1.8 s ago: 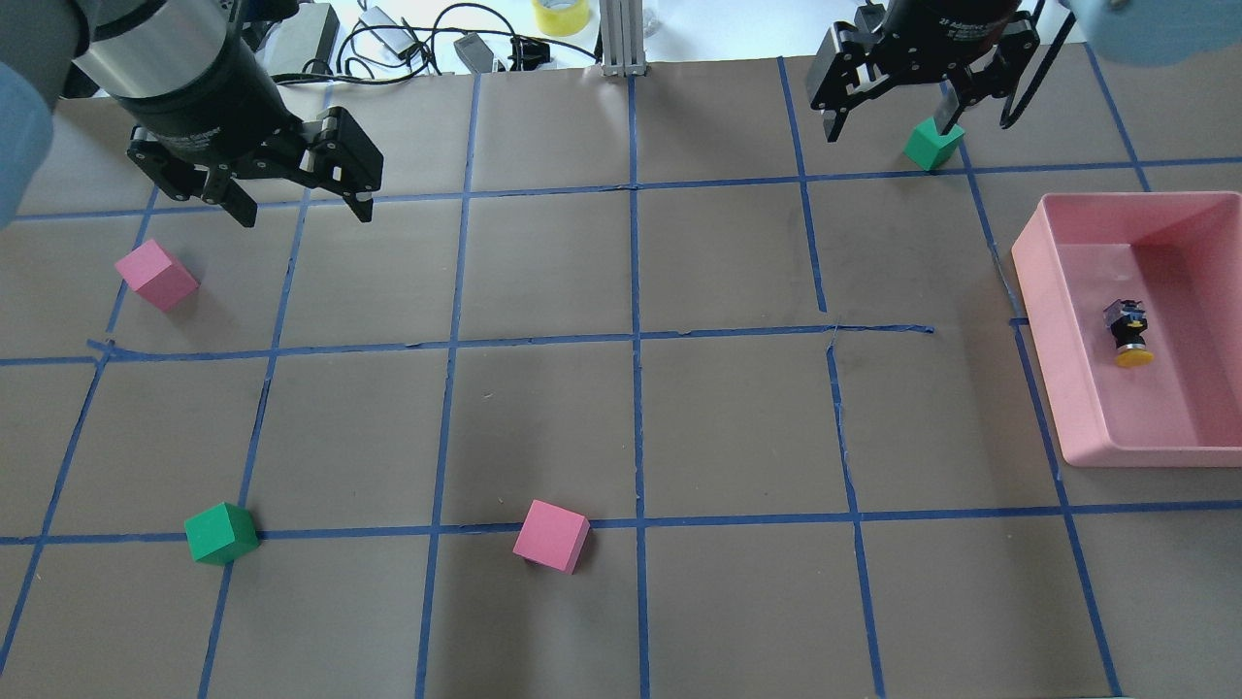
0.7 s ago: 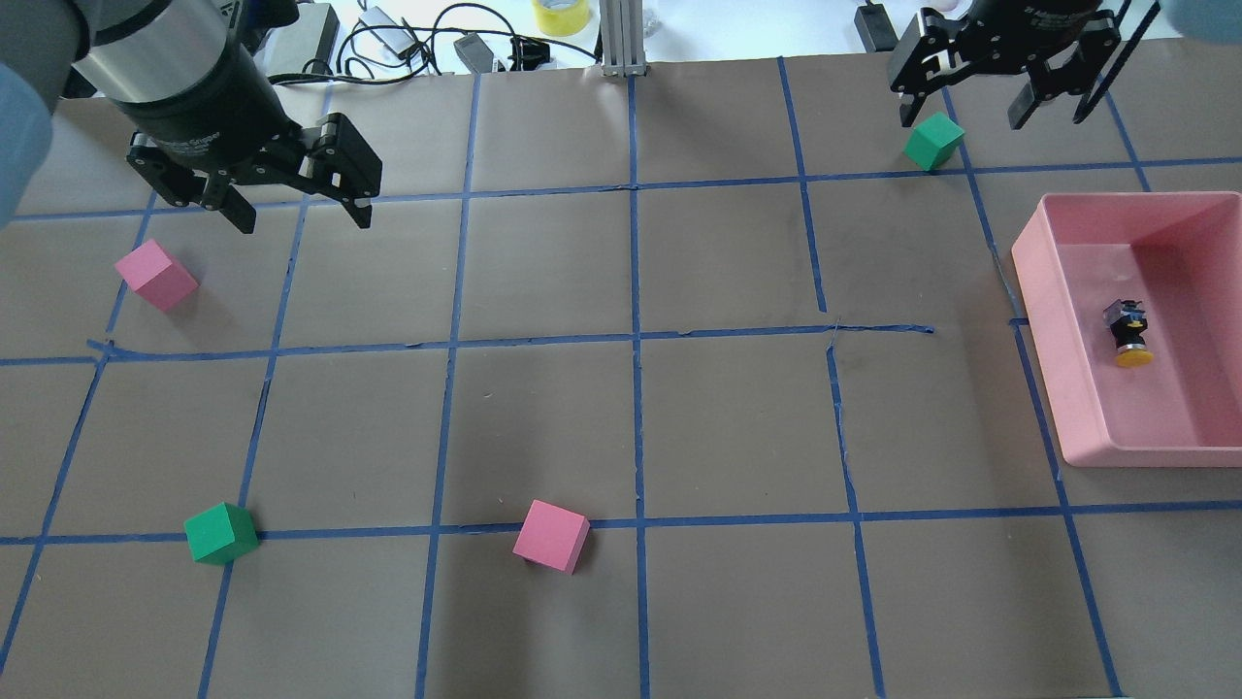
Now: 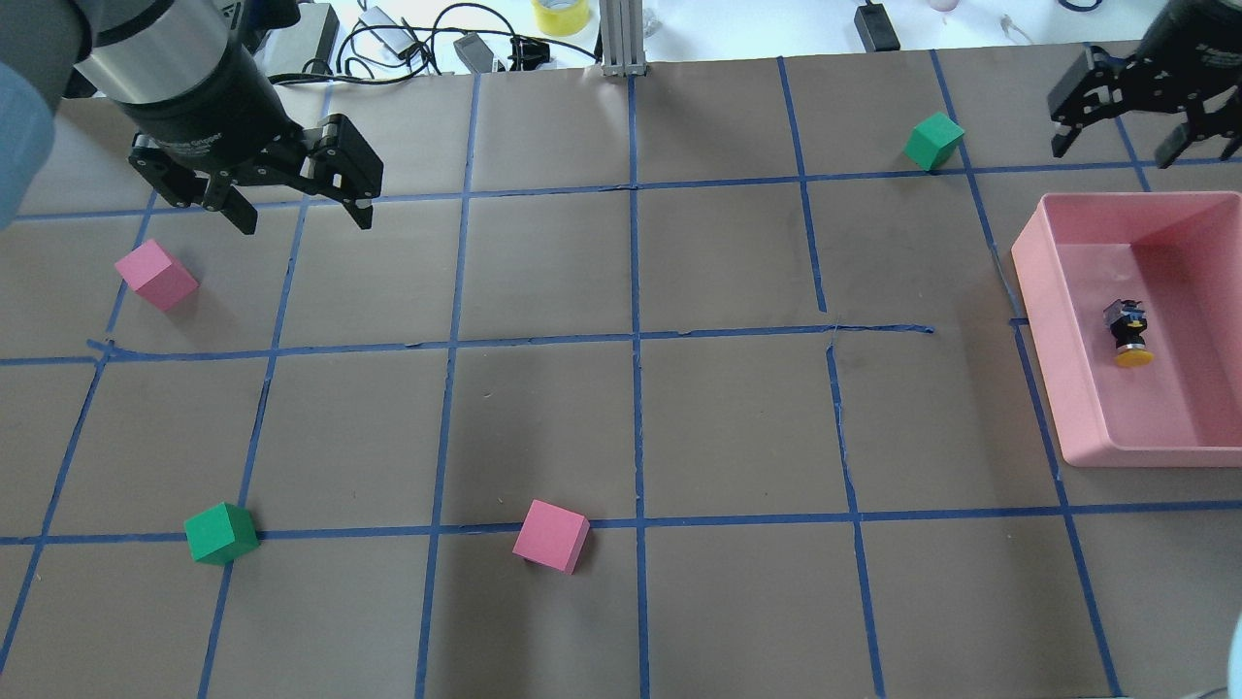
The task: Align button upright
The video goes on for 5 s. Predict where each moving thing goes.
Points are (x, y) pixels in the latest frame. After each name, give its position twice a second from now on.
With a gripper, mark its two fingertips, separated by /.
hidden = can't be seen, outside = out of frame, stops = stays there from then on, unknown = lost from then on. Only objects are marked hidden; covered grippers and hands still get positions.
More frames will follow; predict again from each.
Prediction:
robot's right gripper: (1061, 151)/(1157, 162) (1134, 209)/(1226, 221) (1129, 271)/(1211, 279) (1113, 284)/(1189, 290) (1107, 288)/(1182, 293) (1108, 295)/(1183, 299) (1095, 316)/(1167, 321) (1091, 321)/(1164, 326) (1089, 326)/(1160, 330) (1101, 330)/(1142, 332) (1126, 318)/(1152, 319)

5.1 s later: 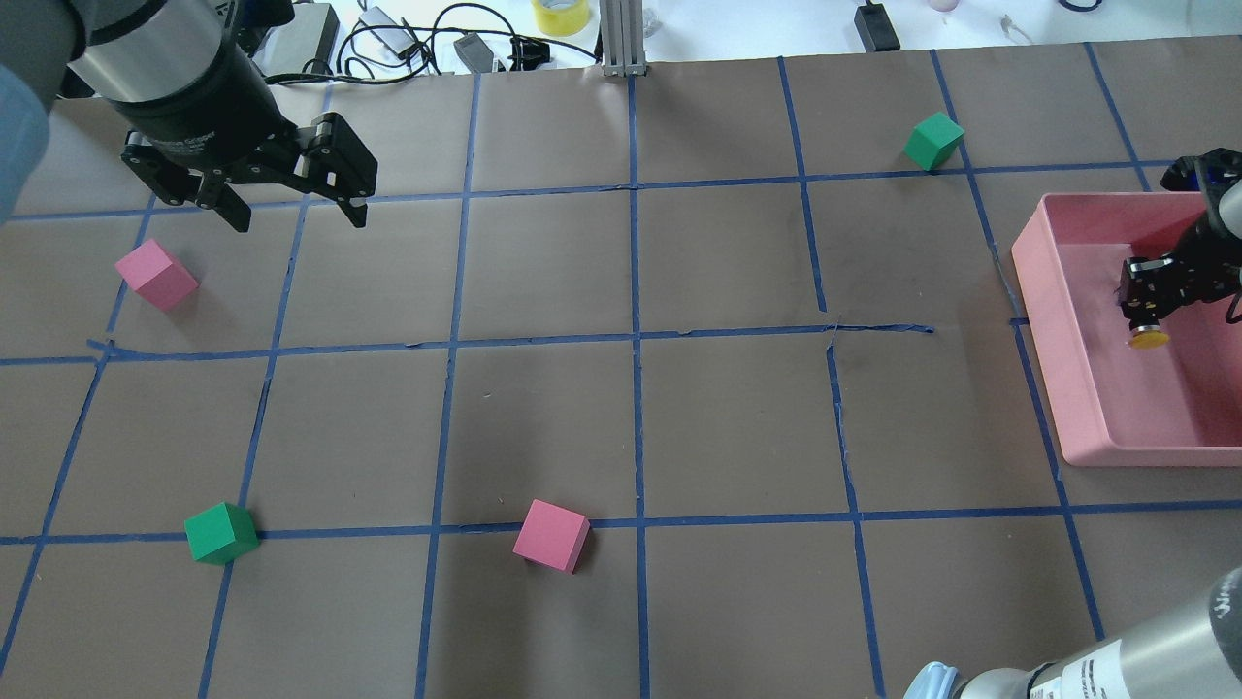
yellow-capped black push button: (1143, 313) (1163, 256) (1135, 209) (998, 198) (812, 223) (675, 271) (625, 310) (623, 321) stops
robot's right gripper: (1130, 314)/(1156, 315) (1153, 260)/(1182, 259) (1135, 199)/(1166, 195) (988, 185)/(1018, 182) (788, 217)/(815, 217) (663, 267)/(688, 269) (611, 308)/(634, 308) (615, 316)/(638, 316) (614, 324)/(638, 324) (599, 321)/(651, 320) (601, 284)/(674, 279)

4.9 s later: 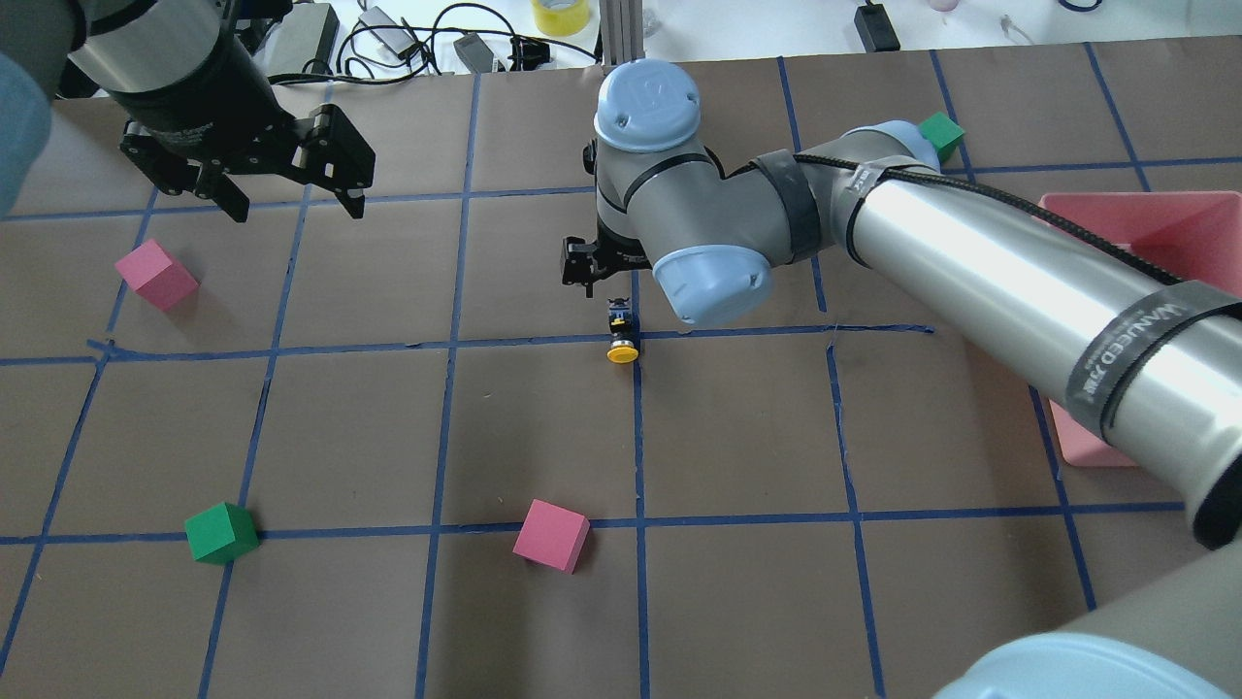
yellow-capped black push button: (621, 330) (621, 330) (621, 330) (621, 330) (621, 330) (621, 330) (621, 330) (621, 330) hidden hidden (594, 270)
robot's left gripper: (250, 214)/(356, 209) (274, 215)/(375, 209) (390, 238)/(477, 230) (508, 262)/(581, 254) (563, 297)/(635, 293) (579, 331)/(647, 328) (587, 344)/(653, 344) (597, 348)/(644, 349) (608, 338)/(637, 339) (598, 283)/(629, 281) (578, 281)/(608, 268)
robot's right gripper: (595, 291)/(667, 286) (703, 229)/(788, 236) (769, 201)/(863, 216) (789, 192)/(883, 208) (808, 186)/(906, 200) (810, 192)/(910, 203) (814, 199)/(914, 205) stops

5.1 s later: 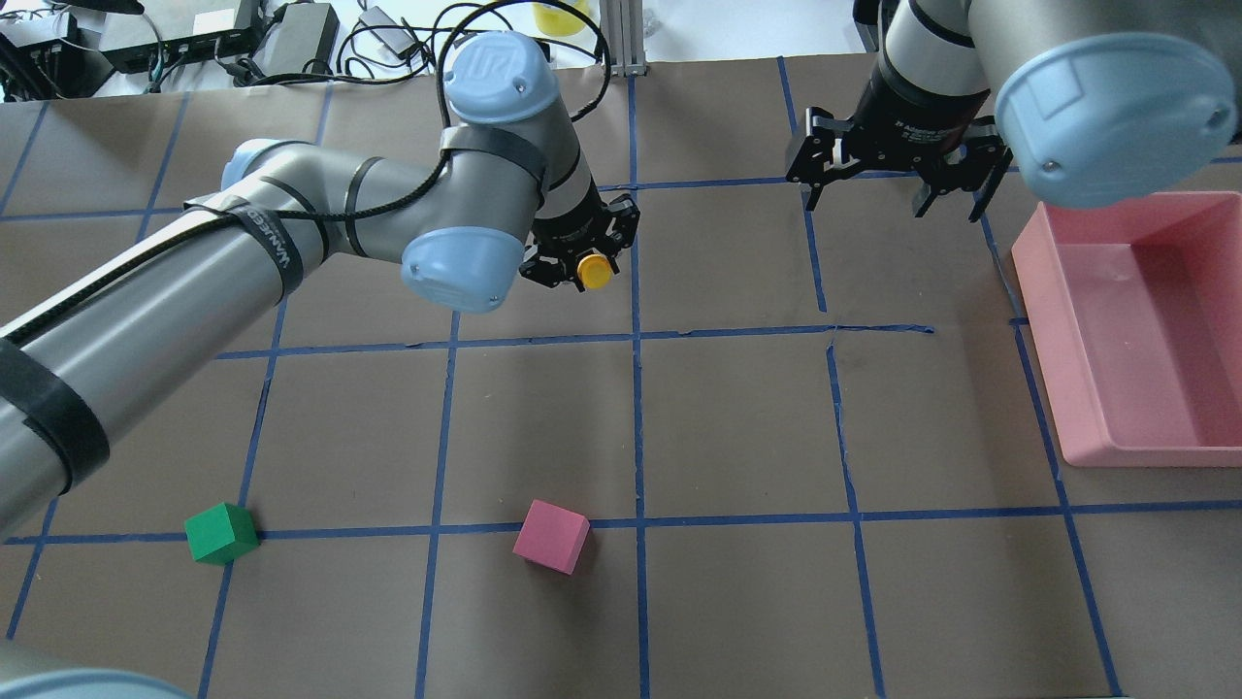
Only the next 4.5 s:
yellow-capped black push button: (594, 270) (613, 259) (624, 272) (635, 288) (638, 305) (635, 318) stops
robot's left gripper: (581, 282)/(610, 266) (615, 270)/(631, 243) (638, 280)/(650, 253) (644, 292)/(655, 266) (642, 312)/(653, 286) (629, 319)/(649, 273) (590, 276)/(624, 213) (518, 219)/(580, 150) (431, 237)/(522, 197) (317, 204)/(423, 208)

